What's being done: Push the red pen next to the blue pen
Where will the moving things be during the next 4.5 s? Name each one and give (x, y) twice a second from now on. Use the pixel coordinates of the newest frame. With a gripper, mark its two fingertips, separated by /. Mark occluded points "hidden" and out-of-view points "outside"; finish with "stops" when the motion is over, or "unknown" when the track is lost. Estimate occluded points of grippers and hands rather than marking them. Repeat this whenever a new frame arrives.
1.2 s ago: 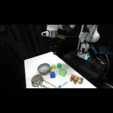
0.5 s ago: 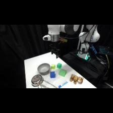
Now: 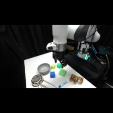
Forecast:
blue pen: (63, 84) (63, 84) (63, 84) (63, 84) (63, 84) (63, 84) (63, 84) hidden hidden (61, 80)
black robot gripper: (56, 63)/(62, 68) (61, 73)/(69, 80) (65, 80)/(75, 89) outside outside outside outside outside outside (60, 79)/(61, 81)

